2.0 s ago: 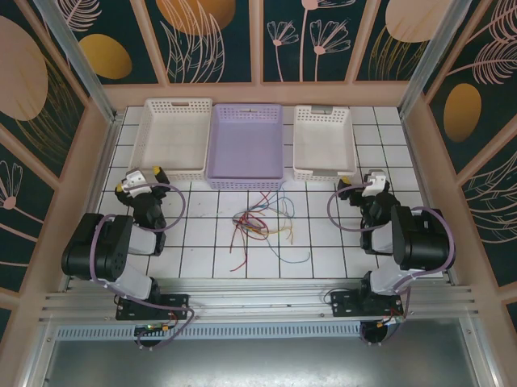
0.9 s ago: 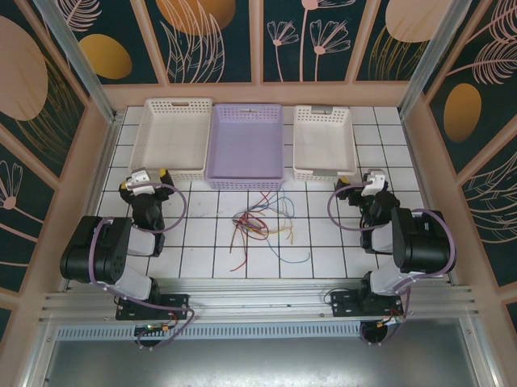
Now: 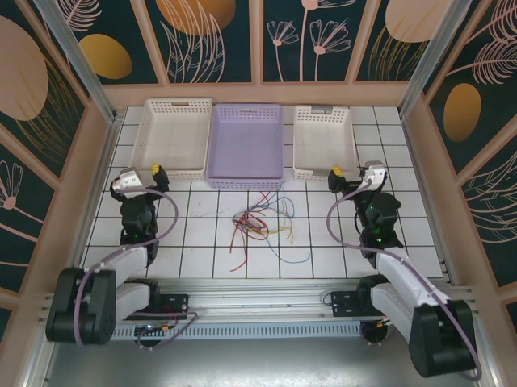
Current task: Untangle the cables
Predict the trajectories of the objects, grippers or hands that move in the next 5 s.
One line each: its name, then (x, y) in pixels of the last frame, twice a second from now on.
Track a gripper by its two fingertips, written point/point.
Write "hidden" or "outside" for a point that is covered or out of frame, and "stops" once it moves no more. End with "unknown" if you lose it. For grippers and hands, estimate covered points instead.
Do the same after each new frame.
robot's left gripper: (123, 175)/(153, 165) (109, 184)/(123, 166) (119, 190)/(132, 169) (146, 198)/(167, 180) (170, 202)/(193, 190) (200, 218)/(225, 213) (225, 229)/(247, 225) (239, 225)/(251, 222) (241, 226)/(251, 224) (245, 225)/(245, 225) (240, 212)/(240, 212)
robot's right gripper: (337, 166)/(367, 163) (346, 155)/(367, 161) (307, 175)/(330, 177) (272, 195)/(297, 192) (266, 203)/(289, 202) (265, 217)/(286, 216) (267, 222)/(288, 221) (267, 223)/(286, 222) (267, 224)/(286, 222) (266, 222)/(285, 219) (270, 222)/(289, 220)

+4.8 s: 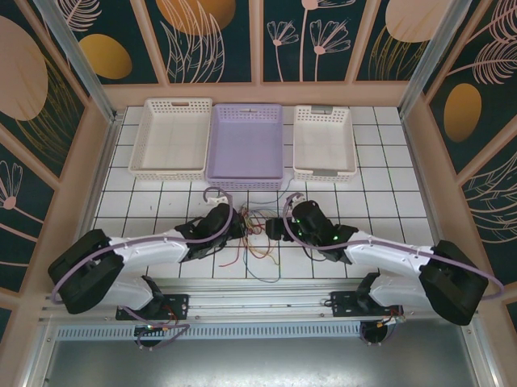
tangled cable bundle: (256, 229) (254, 213) (254, 205) (254, 204) (254, 203) (254, 203) (253, 201) (249, 203) (244, 206) (234, 204) (225, 204)
red cable: (248, 229) (249, 211) (250, 201) (251, 199) (252, 199) (252, 199) (253, 198) (264, 196) (279, 192) (292, 185) (303, 181)
yellow cable: (258, 238) (254, 223) (253, 214) (253, 214) (253, 213) (253, 212) (252, 211) (247, 212) (240, 213) (228, 213) (218, 216)
robot's left gripper: (242, 222)/(243, 221) (238, 201)/(239, 201) (240, 193)/(240, 193) (240, 192)/(240, 191) (240, 190)/(240, 190) (241, 191)/(242, 191) (241, 191)/(241, 191) (234, 190)/(235, 190) (227, 191)/(227, 191) (215, 190)/(215, 190) (202, 192)/(203, 192)
robot's right gripper: (269, 224)/(288, 222) (272, 216)/(290, 214) (278, 205)/(293, 203) (284, 197)/(295, 196) (276, 210)/(284, 210) (269, 210)/(275, 209) (265, 214)/(266, 214) (288, 209)/(288, 209) (326, 201)/(326, 201) (351, 193)/(351, 193) (375, 182)/(375, 182)

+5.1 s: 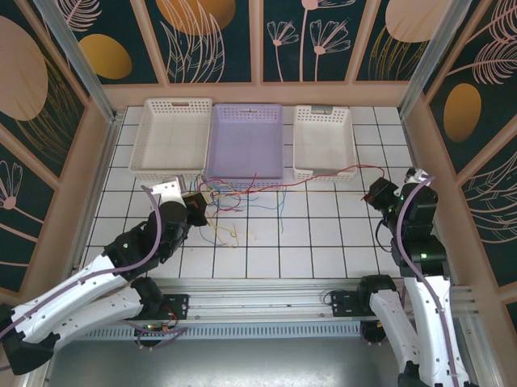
tangled cable bundle: (224, 205) (220, 208) (216, 211) (217, 213) (221, 215) (224, 217) (226, 217) (228, 218) (230, 217) (235, 217) (243, 211)
red cable: (305, 180) (331, 177) (356, 175) (328, 159) (287, 140) (246, 122) (243, 144) (242, 155) (244, 152) stops
yellow cable: (217, 217) (211, 221) (205, 224) (206, 226) (209, 228) (212, 230) (215, 230) (218, 231) (220, 230) (225, 229) (237, 223)
robot's left gripper: (200, 193)/(200, 193) (191, 199)/(192, 199) (185, 200)/(185, 200) (195, 197)/(196, 197) (197, 200)/(197, 200) (200, 203)/(200, 203) (203, 205)/(204, 205) (205, 206)/(205, 205) (207, 205)/(208, 205) (214, 205)/(214, 205) (227, 196)/(227, 196)
robot's right gripper: (378, 181)/(378, 181) (397, 178)/(397, 178) (379, 181)/(379, 181) (379, 160)/(379, 160) (360, 121)/(360, 121) (295, 103)/(295, 103) (256, 125)/(256, 125) (254, 137)/(254, 137) (249, 139)/(260, 140) (253, 121)/(270, 122) (268, 211)/(280, 205)

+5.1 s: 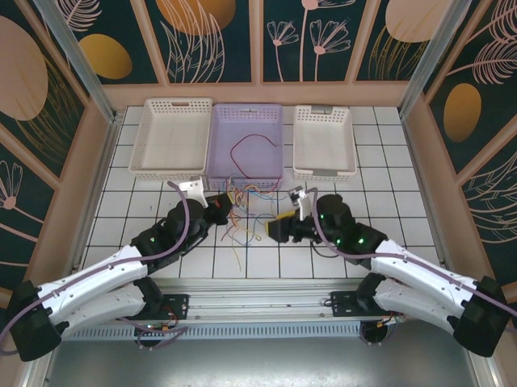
tangled cable bundle: (244, 210) (246, 210) (245, 209) (243, 210) (243, 210) (240, 215) (240, 220) (243, 221) (243, 222) (243, 222) (250, 214)
yellow cable: (240, 221) (243, 220) (241, 220) (239, 221) (236, 222) (229, 226) (228, 228) (232, 227) (233, 228) (233, 228) (246, 211)
robot's left gripper: (229, 195)/(229, 195) (232, 195)/(232, 195) (230, 195)/(231, 195) (224, 197)/(225, 197) (220, 197)/(220, 197) (211, 202)/(212, 202) (217, 205)/(218, 204) (223, 204)/(223, 204) (224, 205)/(225, 205) (223, 204)/(224, 204) (219, 206)/(220, 206)
robot's right gripper: (265, 225)/(277, 218) (252, 232)/(263, 226) (258, 218)/(258, 218) (278, 210)/(278, 210) (305, 186)/(305, 186) (332, 175)/(332, 175) (280, 199)/(288, 197) (253, 210)/(265, 205) (251, 206)/(262, 201) (258, 203)/(258, 203) (304, 186)/(304, 186)

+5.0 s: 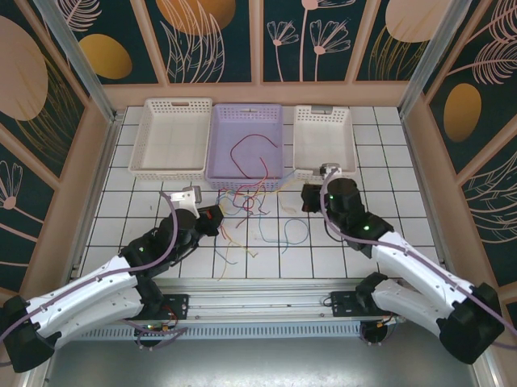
tangled cable bundle: (250, 214) (251, 214) (254, 214) (249, 216) (243, 218) (240, 220) (243, 221) (245, 222) stops
yellow cable: (246, 211) (260, 202) (274, 193) (310, 181) (351, 168) (371, 156) (359, 145) (348, 135) (335, 133) (333, 137) (328, 141)
robot's left gripper: (219, 206)/(220, 206) (214, 207)/(215, 207) (208, 208)/(208, 208) (201, 209)/(202, 209) (198, 210)/(199, 210) (193, 214)/(193, 214) (202, 212)/(202, 212) (209, 213)/(209, 213) (209, 214)/(209, 214) stops
robot's right gripper: (305, 186)/(305, 186) (338, 181)/(338, 181) (362, 177)/(363, 177) (386, 170)/(386, 170) (406, 154)/(406, 154) (428, 152)/(428, 152) (399, 132)/(399, 132) (382, 117)/(382, 117) (393, 110)/(393, 110) (394, 114)/(394, 114) (359, 129)/(359, 129)

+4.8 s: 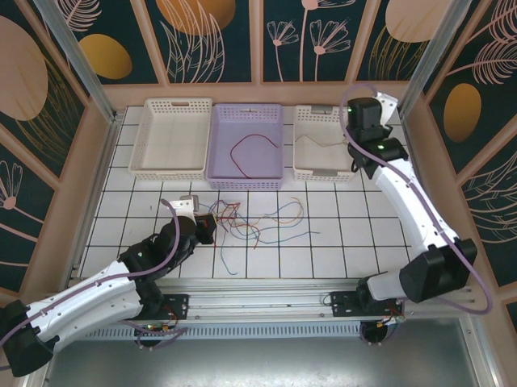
tangled cable bundle: (248, 223) (249, 224) (250, 226) (250, 227) (250, 227) (250, 227) (251, 227) (254, 226) stops
robot's left gripper: (212, 215)/(212, 215) (214, 217)/(214, 217) (214, 221)/(215, 221) (215, 222)/(215, 222) (216, 223)/(216, 223) (216, 223)/(216, 223) (217, 224)/(217, 224) (226, 219)/(226, 219) (230, 213)/(231, 213) (231, 210)/(231, 210) (224, 207)/(225, 207)
robot's right gripper: (372, 123)/(372, 123) (341, 140)/(341, 140) (331, 153)/(331, 153) (327, 156)/(327, 156) (325, 153)/(329, 154) (322, 145)/(332, 146) (318, 140)/(332, 143) (264, 195)/(277, 192) (256, 223)/(268, 217) (254, 222)/(263, 218) (268, 215)/(268, 215)

